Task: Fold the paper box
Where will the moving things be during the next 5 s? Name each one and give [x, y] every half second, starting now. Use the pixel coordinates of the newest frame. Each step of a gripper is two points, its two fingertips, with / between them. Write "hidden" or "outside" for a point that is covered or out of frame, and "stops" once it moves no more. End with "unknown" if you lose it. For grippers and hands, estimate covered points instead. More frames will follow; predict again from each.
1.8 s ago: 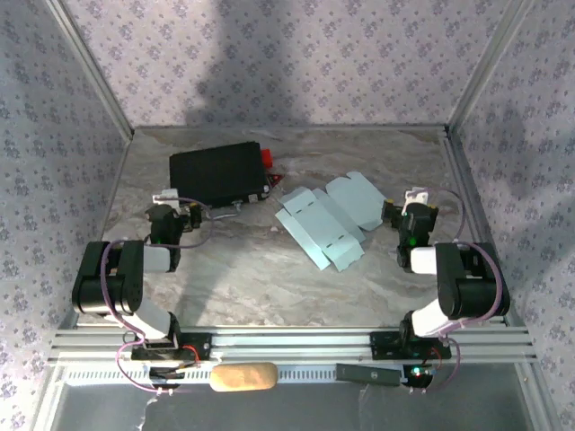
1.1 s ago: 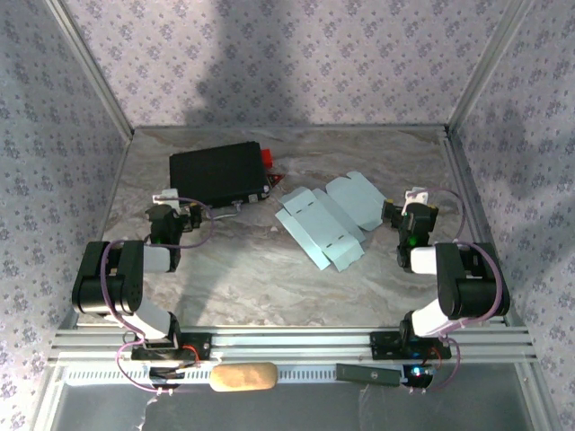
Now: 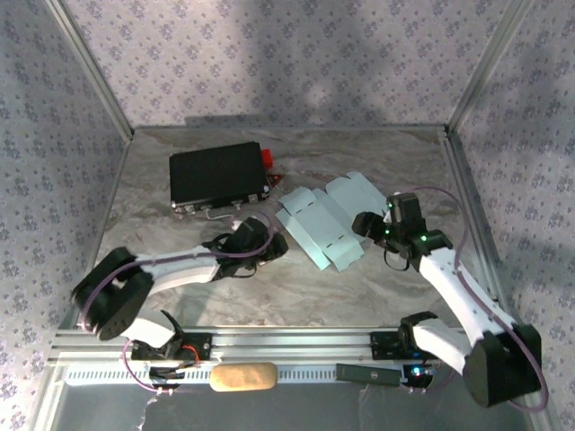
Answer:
light blue paper box: [331, 217] [331, 217] [331, 217] [332, 215] [330, 216] [327, 216] [324, 220] [321, 220] [322, 216] [320, 207] [259, 169]
robot's left gripper: [264, 255]/[283, 246] [291, 250]/[308, 240] [301, 245]/[315, 235] [307, 248]/[316, 240] [303, 245]/[311, 238] [294, 247]/[304, 240] [289, 248]/[299, 240] [283, 246]/[292, 238] [291, 234]/[293, 232] [295, 219]/[295, 219] [272, 177]/[272, 177]
robot's right gripper: [357, 224]/[377, 234] [352, 228]/[370, 239] [350, 231]/[366, 241] [349, 233]/[362, 241] [346, 231]/[357, 239] [344, 236]/[354, 243] [332, 240]/[340, 245] [334, 240]/[335, 241] [335, 243]/[336, 244] [349, 220]/[360, 224] [354, 210]/[369, 212]

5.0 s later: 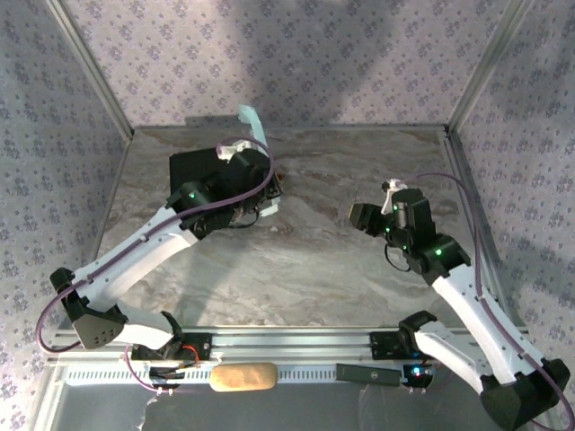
light blue paper box: [259, 169] [292, 182] [292, 177] [286, 171] [288, 174] [288, 173] [291, 170] [316, 182] [334, 191] [336, 193] [339, 195]
robot's left gripper: [271, 178]/[271, 177] [297, 196]/[297, 196] [315, 186]/[315, 186] [305, 169]/[305, 169] [306, 171]/[306, 171] [306, 173]/[306, 173] [306, 173]/[306, 173] [272, 175]/[287, 154] [246, 178]/[259, 168] [254, 221]/[274, 228] [264, 196]/[284, 204]
robot's right gripper: [354, 210]/[369, 212] [354, 207]/[369, 211] [358, 219]/[365, 232] [344, 201]/[340, 220] [319, 184]/[314, 201] [318, 184]/[315, 195] [318, 185]/[317, 187] [336, 181]/[336, 181] [348, 180]/[348, 181] [351, 184]/[351, 185] [353, 183]/[353, 184]

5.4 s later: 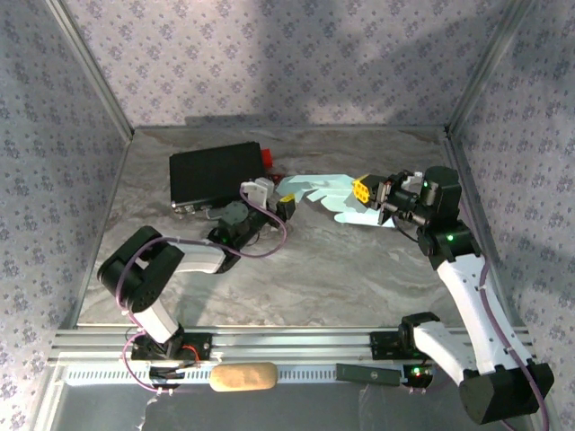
light blue paper box: [341, 197] [327, 199] [314, 202] [318, 204] [328, 206] [302, 185] [316, 199] [322, 206] stops
robot's left gripper: [274, 186]/[293, 195] [291, 184]/[291, 184] [275, 176]/[275, 176] [268, 177]/[269, 177] [270, 187]/[270, 186] [265, 191]/[265, 191] [280, 216]/[281, 216] [283, 224]/[284, 225] stops
robot's right gripper: [353, 183]/[353, 184] [357, 181]/[357, 182] [382, 163]/[379, 183] [400, 164]/[399, 180] [388, 179]/[388, 196] [378, 190]/[379, 206] [335, 201]/[342, 214] [308, 183]/[316, 195] [296, 174]/[302, 181] [299, 176]/[302, 180] [299, 181]/[302, 185]

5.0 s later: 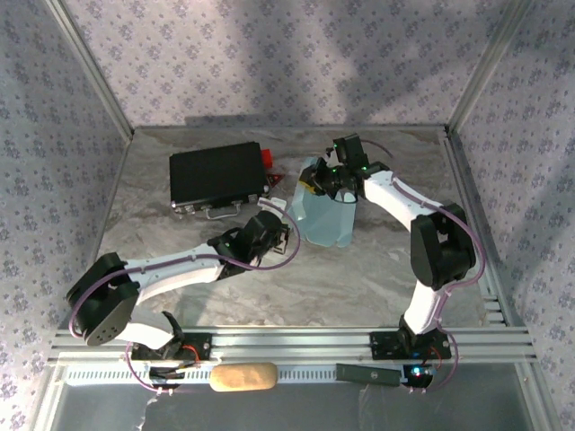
light blue paper box: [323, 207] [324, 213] [325, 219] [325, 224] [328, 225] [330, 226] [336, 231] stops
robot's left gripper: [283, 225]/[283, 225] [280, 226]/[281, 226] [268, 215]/[283, 214] [296, 208]/[307, 199] [310, 212]/[321, 203] [314, 204]/[319, 199] [252, 206]/[263, 201] [250, 246]/[254, 246] [276, 246]/[278, 246] [286, 242]/[288, 242] [297, 251]/[299, 252]
robot's right gripper: [299, 181]/[302, 185] [304, 188]/[305, 188] [317, 199]/[317, 199] [325, 190]/[325, 190] [332, 190]/[332, 191] [336, 189]/[336, 190] [340, 194]/[340, 195] [329, 203]/[329, 204] [326, 202]/[326, 202] stops

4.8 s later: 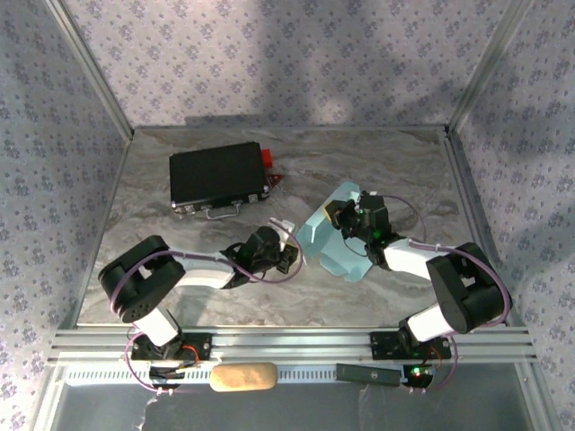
light blue paper box: [340, 233] [334, 227] [318, 222] [315, 220] [314, 219] [314, 218] [311, 219] [308, 218] [308, 217] [308, 213] [306, 213]
robot's left gripper: [295, 248]/[297, 249] [295, 246]/[298, 248] [274, 239]/[278, 241] [279, 238]/[284, 241] [282, 233]/[291, 237] [282, 230]/[292, 235] [280, 229]/[290, 233] [278, 229]/[288, 232] [277, 226]/[287, 228] [279, 221]/[285, 222] [281, 220]/[282, 220]
robot's right gripper: [325, 206]/[325, 207] [321, 202]/[321, 203] [301, 199]/[301, 200] [301, 197]/[301, 197] [301, 196]/[301, 197] [302, 196]/[302, 197] [298, 198]/[298, 199] [295, 198]/[295, 199] [295, 196]/[295, 197] [296, 193]/[296, 193] [297, 191]/[297, 191]

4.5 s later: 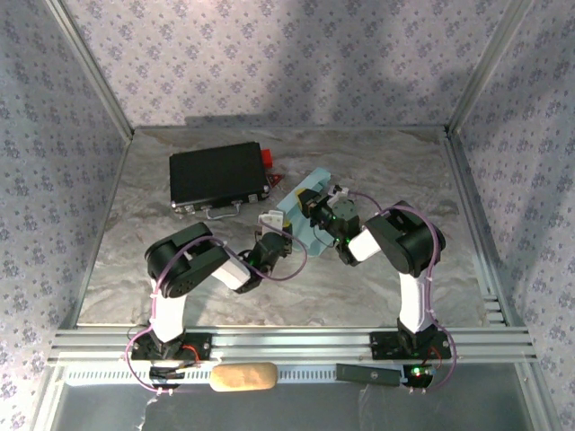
light blue paper box: [308, 213] [306, 213] [304, 213] [300, 214] [283, 225] [279, 246] [280, 242] [281, 238] [281, 230] [280, 227] [276, 236]
robot's left gripper: [278, 221]/[286, 222] [281, 220]/[282, 220] [278, 216]/[278, 216] [267, 210]/[267, 210] [250, 220]/[250, 220] [244, 238]/[245, 238] [248, 234]/[248, 234] [250, 231]/[250, 231] [252, 225]/[252, 225] [250, 223]/[254, 223] [250, 229]/[251, 229]
robot's right gripper: [296, 193]/[296, 193] [297, 191]/[297, 191] [289, 195]/[290, 201] [300, 182]/[303, 195] [343, 178]/[350, 189] [330, 202]/[342, 212] [308, 220]/[323, 222] [306, 215]/[317, 214] [313, 212]/[314, 212] stops

